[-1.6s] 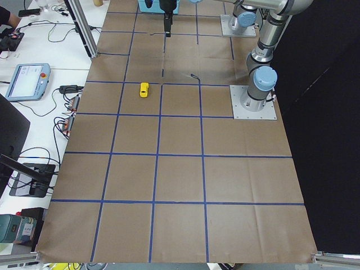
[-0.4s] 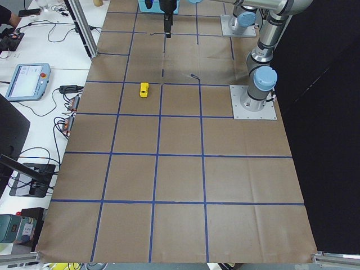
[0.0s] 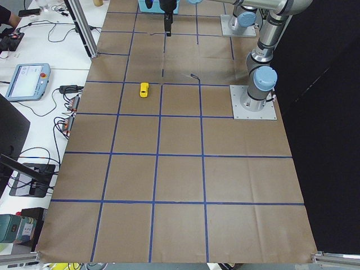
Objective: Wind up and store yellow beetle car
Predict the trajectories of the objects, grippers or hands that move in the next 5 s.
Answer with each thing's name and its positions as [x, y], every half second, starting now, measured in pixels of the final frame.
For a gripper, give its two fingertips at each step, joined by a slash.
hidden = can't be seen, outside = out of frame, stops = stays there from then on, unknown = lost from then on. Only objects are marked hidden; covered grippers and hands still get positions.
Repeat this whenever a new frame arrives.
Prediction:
robot's left gripper: [169, 36]/[171, 24] [171, 35]/[173, 23] [174, 34]/[175, 22] [174, 34]/[175, 22] [171, 39]/[174, 27] [160, 52]/[171, 43] [149, 62]/[163, 59] [141, 73]/[155, 74] [139, 85]/[153, 86] [138, 89]/[152, 89] [141, 89]/[148, 89]

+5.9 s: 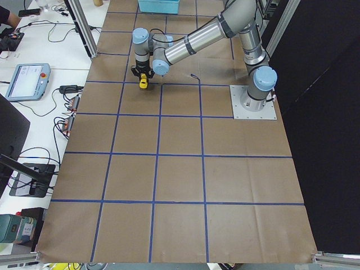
yellow beetle toy car: [143, 81] [144, 84] [144, 86] [144, 89] [144, 91] [143, 93] [143, 94] [142, 96] [142, 97] [142, 98] [143, 93]
robot's left gripper: [141, 80]/[148, 81] [141, 84]/[148, 85] [142, 86]/[148, 86] [142, 87]/[148, 88] [141, 90]/[148, 90] [141, 92]/[148, 92] [141, 92]/[147, 93] [140, 95]/[147, 96] stops

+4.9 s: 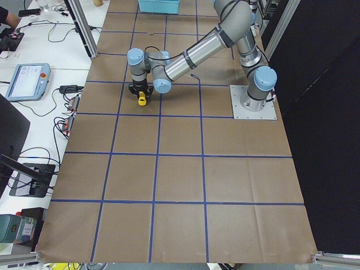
yellow beetle toy car: [142, 98] [145, 76] [148, 54] [151, 35] [151, 32] [151, 30] stops
robot's left gripper: [139, 97]/[147, 98] [136, 87]/[150, 88] [143, 58]/[158, 54] [158, 41]/[168, 32] [166, 38]/[170, 26] [169, 37]/[172, 26] stops
robot's right gripper: outside outside outside outside outside outside outside outside [162, 9]/[150, 8] [158, 18]/[146, 17] [157, 22]/[145, 22]

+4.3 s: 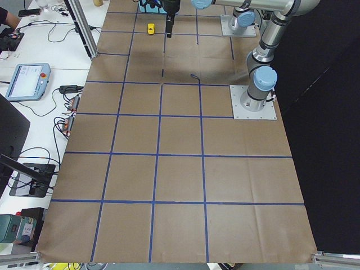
yellow beetle toy car: [151, 29] [151, 29] [151, 29] [151, 28] [149, 21] [148, 15] [147, 10] hidden hidden hidden hidden
robot's right gripper: [160, 15]/[148, 14] [157, 21]/[145, 20] [157, 25]/[146, 25] [158, 28]/[147, 28] [157, 28]/[149, 28] [154, 24]/[148, 24] [154, 2]/[148, 2] outside outside outside outside

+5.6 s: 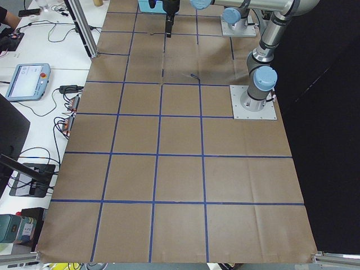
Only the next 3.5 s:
robot's right gripper: [166, 2]/outside outside outside outside outside outside stops

